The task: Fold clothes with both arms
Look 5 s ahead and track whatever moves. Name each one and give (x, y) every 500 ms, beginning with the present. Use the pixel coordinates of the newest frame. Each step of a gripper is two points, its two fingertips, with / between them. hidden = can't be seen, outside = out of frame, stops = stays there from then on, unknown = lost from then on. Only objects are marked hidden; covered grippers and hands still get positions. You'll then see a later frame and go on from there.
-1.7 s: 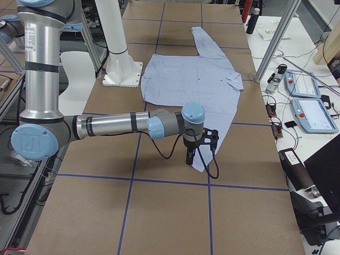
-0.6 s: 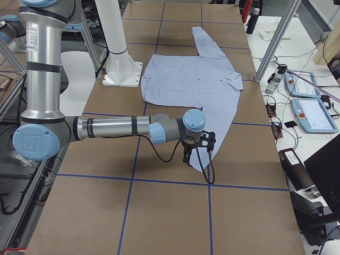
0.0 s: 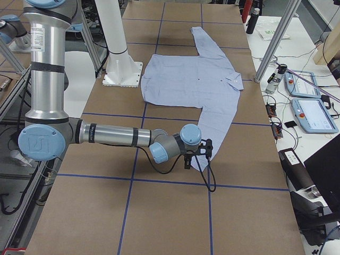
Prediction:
robot's right gripper: (188, 148)/(187, 165) (187, 150)/(184, 166) (189, 147)/(187, 162) (191, 146)/(188, 161) (191, 150)/(187, 164) (190, 154)/(185, 167) (191, 155)/(186, 167) (191, 156)/(186, 167) (190, 160)/(189, 163) (191, 158)/(191, 159) (206, 132)/(206, 132)

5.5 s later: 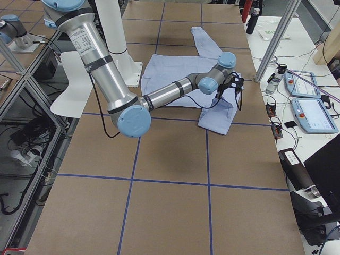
robot's left gripper: outside outside outside outside outside outside (202, 1)/(199, 4) (203, 15)/(202, 18) (201, 20)/(201, 22) (199, 24)/(200, 27) (199, 26)/(199, 29)
robot's right gripper: (220, 96)/(220, 97) (212, 71)/(212, 71) (212, 58)/(212, 58) (213, 54)/(213, 55) (214, 49)/(212, 53) (216, 44)/(210, 54) (216, 49)/(210, 59) (217, 59)/(211, 70) (213, 67)/(207, 78) (212, 68)/(205, 80) (211, 69)/(204, 80)

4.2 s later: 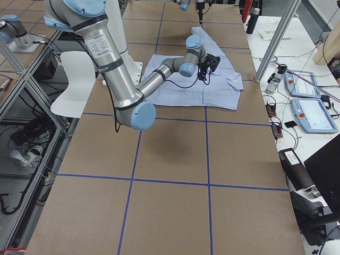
robot's left gripper: (200, 22)/(200, 24) (199, 26)/(199, 28) (198, 27)/(199, 29) (198, 28)/(198, 29) (202, 28)/(202, 28) (211, 28)/(211, 28) (214, 40)/(214, 40) (212, 54)/(212, 54) (210, 61)/(210, 61) (209, 64)/(210, 64) (208, 69)/(211, 68)
robot's right gripper: (212, 68)/(206, 80) (211, 69)/(205, 80) (210, 69)/(204, 81) (210, 69)/(204, 80) (211, 71)/(205, 82) (213, 81)/(207, 93) (215, 92)/(210, 104) (215, 100)/(210, 113) (214, 103)/(209, 115) stops

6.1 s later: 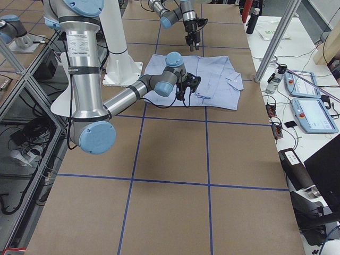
robot's left gripper: (193, 52)/(197, 51) (189, 36)/(192, 35) (189, 30)/(192, 28) (190, 30)/(193, 29) (189, 32)/(192, 31) (189, 33)/(192, 32) (178, 35)/(181, 36) (162, 42)/(164, 44) (156, 49)/(158, 52) (154, 53)/(156, 55) (154, 54)/(156, 57)
robot's right gripper: (191, 88)/(184, 100) (169, 88)/(162, 99) (156, 91)/(148, 101) (152, 94)/(145, 102) (151, 96)/(146, 102) (148, 99)/(148, 99) (148, 98)/(147, 98) stops

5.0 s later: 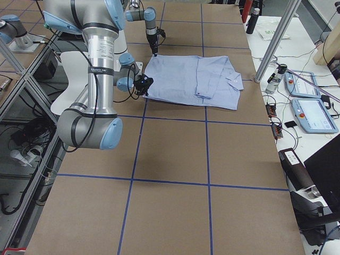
light blue long-sleeved shirt: (192, 80) (192, 80) (192, 80) (189, 78) (187, 76) (193, 77) (198, 77) (202, 78) (206, 78) (208, 79) (209, 79)
robot's left gripper: (154, 54)/(156, 57) (154, 55)/(155, 57) (155, 55)/(155, 55) (153, 49)/(153, 49) (149, 40)/(149, 40) (162, 35)/(162, 35) (182, 34)/(183, 34) (195, 34)/(196, 34) (207, 39)/(207, 39) (216, 45)/(216, 45) (219, 49)/(219, 49)
robot's right gripper: (147, 95)/(147, 96) (147, 95)/(147, 96) (148, 94)/(147, 94) (147, 91)/(146, 91) (145, 86)/(145, 86) (158, 80)/(158, 80) (179, 74)/(179, 74) (196, 78)/(196, 78) (209, 84)/(209, 84) (218, 93)/(218, 93) (222, 98)/(222, 98)

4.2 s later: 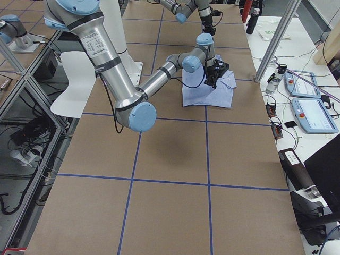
light blue long-sleeved shirt: (208, 79) (209, 79) (209, 79) (210, 79) (210, 80) (210, 80) (210, 80) (210, 80) (210, 80) (210, 79) (193, 84)
robot's left gripper: (212, 41)/(212, 41) (218, 47)/(218, 47) (221, 49)/(221, 49) (222, 48)/(227, 48) (222, 42)/(228, 42) (216, 37)/(221, 37) (215, 36)/(219, 36) stops
robot's right gripper: (215, 88)/(215, 88) (220, 95)/(220, 95) (225, 99)/(225, 99) (232, 94)/(227, 101) (226, 90)/(219, 100) (201, 92)/(194, 102) (192, 96)/(185, 105) (192, 99)/(185, 107) (191, 100)/(187, 106) (188, 101)/(188, 101) (175, 98)/(175, 98)

